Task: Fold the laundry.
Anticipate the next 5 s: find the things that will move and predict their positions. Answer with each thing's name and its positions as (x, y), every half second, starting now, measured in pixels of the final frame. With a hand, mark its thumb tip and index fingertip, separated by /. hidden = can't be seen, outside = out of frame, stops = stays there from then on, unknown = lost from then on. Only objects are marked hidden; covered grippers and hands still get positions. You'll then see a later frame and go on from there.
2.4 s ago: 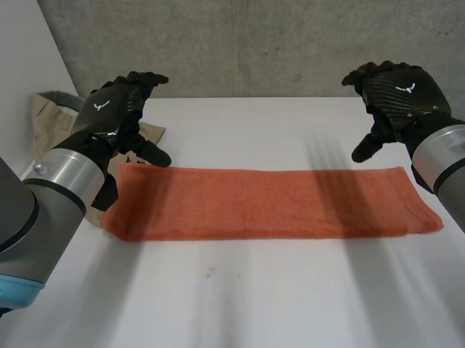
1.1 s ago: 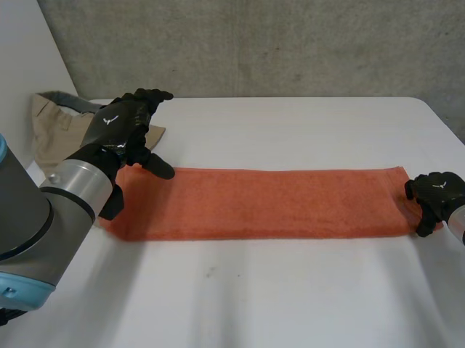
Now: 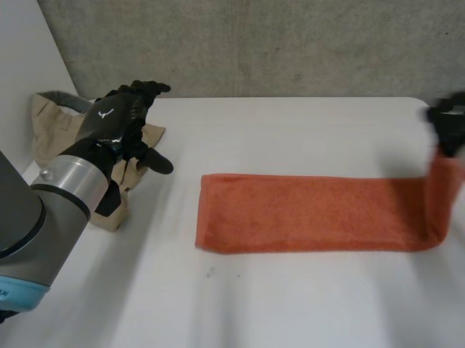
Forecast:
orange towel: (331, 212) (302, 213) (278, 211) (265, 210) (258, 213) (251, 215) (251, 215) (249, 215) (247, 204) (266, 193) (286, 182)
left robot hand: (170, 170)/(169, 88) (175, 176)/(176, 98) (179, 175)/(180, 97) (187, 171)/(191, 90) (206, 178)/(221, 100) (226, 186)/(251, 109) (230, 161)/(261, 69) (228, 167)/(258, 77) (227, 172)/(256, 86) (226, 177)/(253, 94) (225, 182)/(251, 103)
right robot hand: (445, 152)/(432, 120) (394, 215)/(373, 166) (335, 228)/(311, 182) (294, 195)/(273, 163) (299, 208)/(284, 162) (304, 221)/(294, 161) (291, 259)/(283, 202) (281, 253)/(274, 202) (282, 204)/(274, 170) (305, 193)/(295, 156) (328, 182)/(316, 141)

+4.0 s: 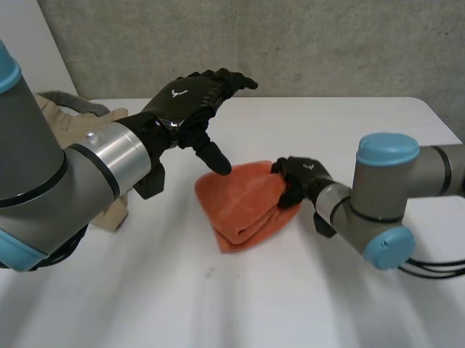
orange towel: (247, 204) (266, 193) (286, 182) (305, 171) (292, 175) (290, 178) (290, 178) (338, 158) (382, 152) (422, 153) (430, 153)
left robot hand: (227, 172)/(256, 86) (226, 177)/(253, 94) (225, 182)/(251, 103) (224, 188)/(248, 112) (224, 189)/(248, 113) (225, 191)/(249, 115) (226, 194)/(251, 119) (225, 196)/(250, 121) (224, 194)/(248, 119) (222, 189)/(247, 113) (191, 182)/(211, 121)
right robot hand: (282, 204)/(274, 170) (305, 193)/(295, 156) (328, 182)/(316, 141) (352, 171)/(337, 127) (333, 193)/(312, 150) (321, 194)/(307, 144) (334, 194)/(324, 149) (380, 155)/(371, 123) outside outside outside

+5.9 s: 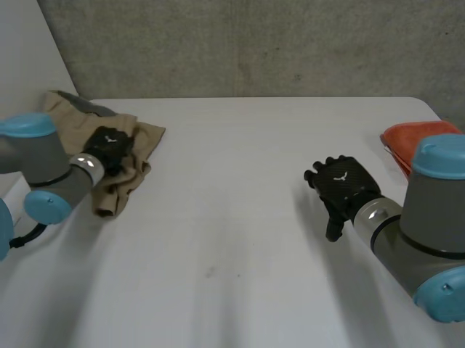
khaki shorts: (99, 149) (203, 209) (227, 224) (219, 203) (210, 176) (210, 177) (222, 221) (222, 221) (223, 210) (240, 168) (242, 83)
left robot hand: (124, 168)/(133, 141) (236, 233)/(266, 169) (153, 207)/(162, 140) (151, 152)/(155, 97) (180, 97)/(186, 54) (194, 107)/(207, 59) (185, 215)/(214, 135) (162, 257)/(179, 190) (163, 206)/(171, 172) (148, 109)/(154, 81) outside
right robot hand: (332, 239)/(307, 175) (356, 199)/(336, 135) (301, 215)/(261, 162) (302, 198)/(266, 144) (322, 169)/(298, 110) (336, 172)/(317, 110) (339, 223)/(315, 161) (309, 253)/(284, 193) (291, 201)/(277, 166) (334, 116)/(312, 81) outside

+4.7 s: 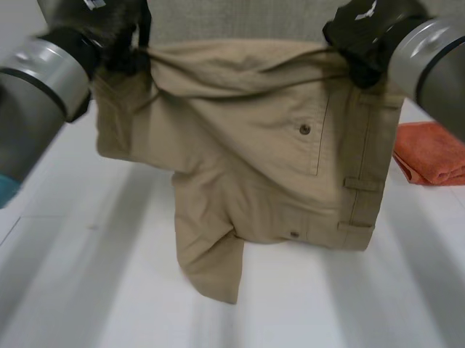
khaki shorts: (248, 149) (238, 40) (231, 104) (224, 212) (221, 255) (220, 255) (221, 255) (220, 255) (218, 254) stops
left robot hand: (139, 68)/(145, 40) outside outside (131, 318)/(169, 271) (152, 252)/(188, 202) (175, 205)/(202, 164) (174, 207)/(198, 172) (162, 215)/(186, 179) (152, 222)/(171, 188) (142, 230)/(157, 198) (125, 242)/(147, 192)
right robot hand: (357, 80)/(331, 42) outside outside (309, 294)/(296, 281) (303, 291)/(291, 279) (301, 291)/(289, 278) (302, 292)/(290, 278) (301, 292)/(289, 279) (300, 292)/(289, 279) (300, 292)/(288, 279) (300, 287)/(288, 274)

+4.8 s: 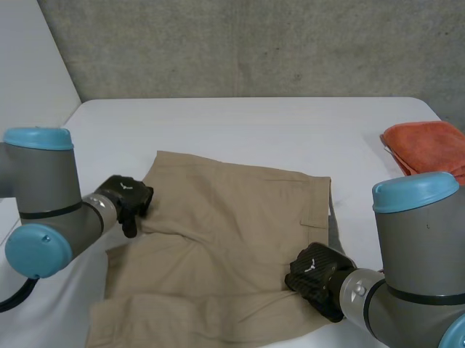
khaki shorts: (217, 254) (217, 252) (217, 251) (227, 217) (232, 198) (231, 201) (232, 200) (291, 214) (251, 228) stops
left robot hand: (132, 235)/(150, 194) (116, 252)/(141, 188) (129, 326)/(147, 283) (149, 221)/(163, 189) (162, 170)/(176, 135) (165, 201)/(185, 141) (166, 209)/(186, 145) (163, 204)/(185, 138) (194, 161)/(211, 86) (216, 226)/(228, 163) (227, 216)/(253, 143)
right robot hand: (299, 292)/(288, 279) (300, 279)/(288, 265) (302, 276)/(289, 262) (303, 206)/(292, 187) (310, 184)/(298, 155) (324, 234)/(308, 186) (327, 223)/(321, 196) (387, 176)/(371, 147) (255, 220)/(217, 155) (282, 237)/(255, 181) (314, 243)/(299, 185)

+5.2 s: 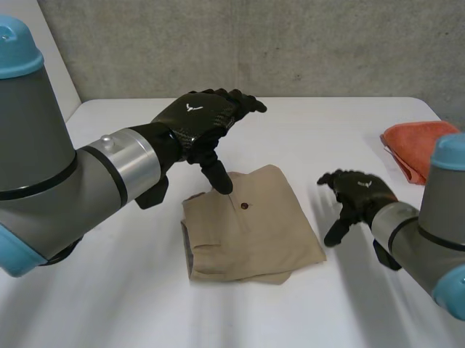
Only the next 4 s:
khaki shorts: (251, 228) (251, 228) (251, 228) (248, 219) (246, 211) (280, 175) (368, 100) (424, 83) (430, 139)
left robot hand: (227, 191)/(264, 109) (227, 199)/(265, 119) (227, 201)/(264, 121) (227, 200)/(264, 121) (226, 200)/(263, 121) (226, 199)/(261, 121) (225, 198)/(258, 121) (225, 201)/(256, 126) (226, 207)/(255, 136)
right robot hand: (328, 243)/(319, 181) (303, 262)/(294, 204) (300, 252)/(275, 186) (286, 238)/(264, 184) (273, 224)/(252, 182) (303, 186)/(287, 152) (399, 111)/(392, 77) (456, 67)/(455, 33) outside

